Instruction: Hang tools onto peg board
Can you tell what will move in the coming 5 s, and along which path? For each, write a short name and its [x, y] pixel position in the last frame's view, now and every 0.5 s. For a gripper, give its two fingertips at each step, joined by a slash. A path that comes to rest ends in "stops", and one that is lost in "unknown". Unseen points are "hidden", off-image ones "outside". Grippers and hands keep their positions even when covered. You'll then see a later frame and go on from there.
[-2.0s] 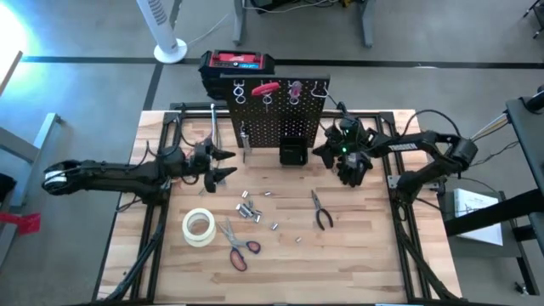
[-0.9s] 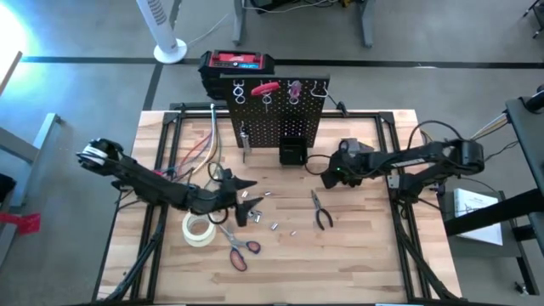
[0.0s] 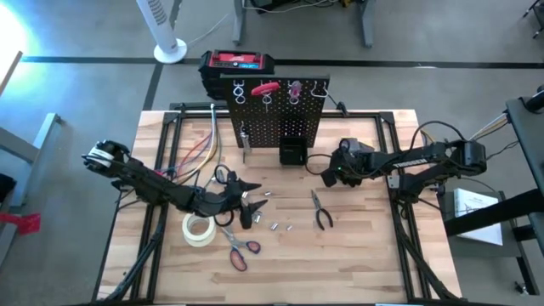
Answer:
robot's right gripper: [332, 168]/[333, 168] [332, 168]/[333, 168] [328, 167]/[335, 163] [327, 163]/[333, 159] [333, 167]/[336, 165] [334, 167]/[335, 167] [328, 167]/[329, 166] [306, 156]/[307, 155] [294, 153]/[295, 151] [293, 153]/[300, 146] [298, 159]/[304, 156]

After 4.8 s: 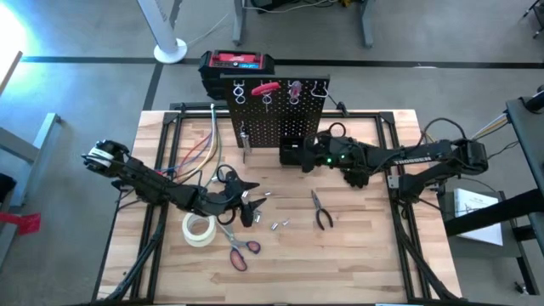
small silver socket: [268, 194] [268, 194] [268, 194] [268, 194] [268, 194] [268, 194] [268, 194] [271, 190] hidden hidden [291, 148]
robot's left gripper: [260, 185]/[266, 198] [256, 177]/[264, 189] [259, 172]/[268, 184] [259, 174]/[268, 187] [256, 186]/[261, 199] [267, 189]/[270, 198] [266, 188]/[269, 194] [272, 188]/[273, 190] [283, 169]/[284, 171] [286, 141]/[287, 143] [284, 138]/[287, 143]
robot's right gripper: [291, 153]/[297, 150] [300, 170]/[306, 167] [298, 174]/[302, 170] [309, 181]/[315, 177] [296, 203]/[298, 198] [301, 207]/[303, 201] [302, 207]/[303, 204] [302, 206]/[303, 205] [303, 208]/[303, 207] stops

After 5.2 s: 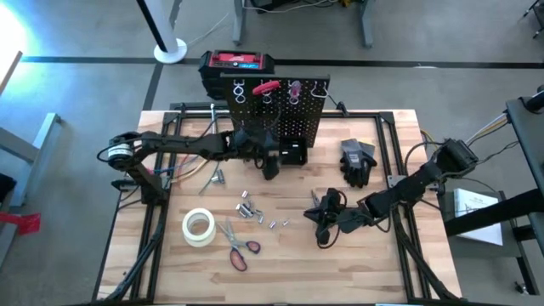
silver socket: [251, 203] hidden hidden hidden [251, 203] [251, 203] [251, 203] [251, 203] [253, 203] [257, 204] [262, 204]
robot's left gripper: [281, 150]/[284, 158] [266, 195]/[267, 203] [258, 206]/[260, 214] [251, 213]/[253, 221] [244, 214]/[246, 223] [238, 214]/[240, 222] [238, 211]/[240, 219] [243, 211]/[245, 219] [247, 218]/[250, 225] [256, 211]/[261, 217] [258, 212]/[263, 218]
robot's right gripper: [304, 214]/[304, 213] [300, 214]/[301, 211] [286, 230]/[286, 221] [286, 227]/[286, 218] [284, 225]/[284, 222] [281, 227]/[281, 221] [276, 223]/[276, 223] [286, 172]/[286, 172] [286, 176]/[286, 176] [286, 188]/[286, 188] [293, 195]/[293, 195]

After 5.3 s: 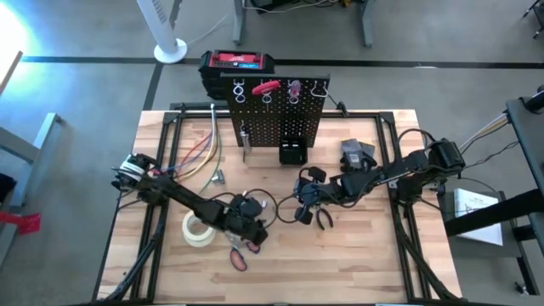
silver socket: [264, 204] [269, 205] [272, 206] [272, 206] [272, 206] [272, 206] [272, 206] [273, 207] [275, 207] stops
robot's left gripper: [261, 213]/[265, 220] [265, 212]/[269, 219] [264, 214]/[267, 222] [263, 214]/[267, 222] [263, 213]/[266, 221] [262, 213]/[266, 221] [259, 211]/[263, 218] [259, 208]/[263, 215] [263, 208]/[268, 216] [273, 199]/[278, 207] [275, 201]/[281, 207]
robot's right gripper: [293, 195]/[293, 195] [289, 213]/[290, 208] [286, 217]/[288, 199] [280, 218]/[283, 203] [279, 211]/[282, 202] [280, 209]/[281, 205] [282, 182]/[284, 177] [287, 154]/[293, 146] [292, 163]/[301, 151] [302, 168]/[309, 158] [303, 170]/[309, 160]

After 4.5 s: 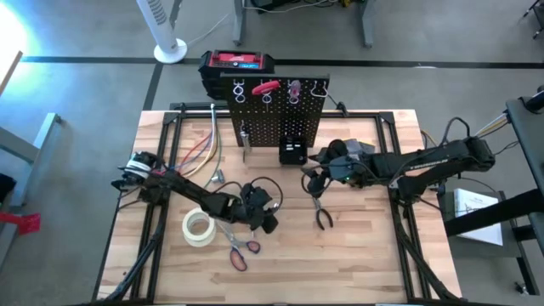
silver socket: [276, 206] [278, 207] [280, 207] hidden hidden hidden [298, 161] stops
silver socket: hidden hidden hidden hidden [268, 217] [268, 217] [268, 217] [268, 217] [268, 217] [268, 217] [273, 207]
robot's left gripper: [273, 199]/[278, 207] [275, 201]/[281, 207] [277, 204]/[278, 206] [283, 194]/[284, 196] [292, 150]/[294, 152] [292, 142]/[298, 150] [280, 163]/[285, 174] [256, 186]/[261, 195] [252, 190]/[257, 200] [249, 192]/[254, 201] [249, 195]/[253, 204]
robot's right gripper: [302, 168]/[309, 158] [303, 170]/[309, 160] [305, 173]/[310, 164] [310, 185]/[314, 177] [314, 194]/[317, 189] [318, 191]/[320, 187] [310, 198]/[312, 194] [279, 221]/[281, 211] [266, 224]/[270, 207] [265, 221]/[268, 210] [269, 212]/[270, 208]

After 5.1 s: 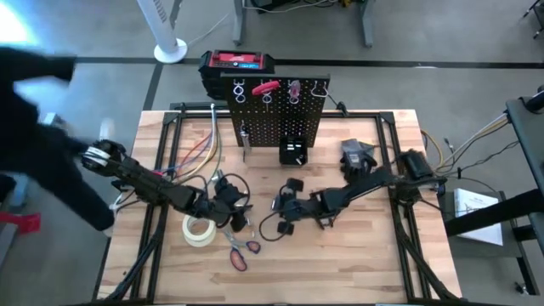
silver socket: [274, 205] [284, 171] [292, 154] hidden [292, 153] stops
robot's left gripper: [248, 196]/[252, 205] [248, 199]/[252, 209] [247, 201]/[251, 210] [245, 198]/[250, 207] [239, 194]/[245, 203] [238, 190]/[244, 198] [237, 185]/[244, 192] [237, 189]/[243, 194] [245, 193]/[250, 198] [246, 196]/[251, 200] [248, 198]/[250, 199]
robot's right gripper: [272, 206]/[273, 202] [283, 172]/[284, 168] [290, 156]/[292, 152] [287, 157]/[296, 145] [285, 169]/[293, 157] [287, 182]/[293, 170] [298, 198]/[304, 188] [296, 211]/[301, 200] stops

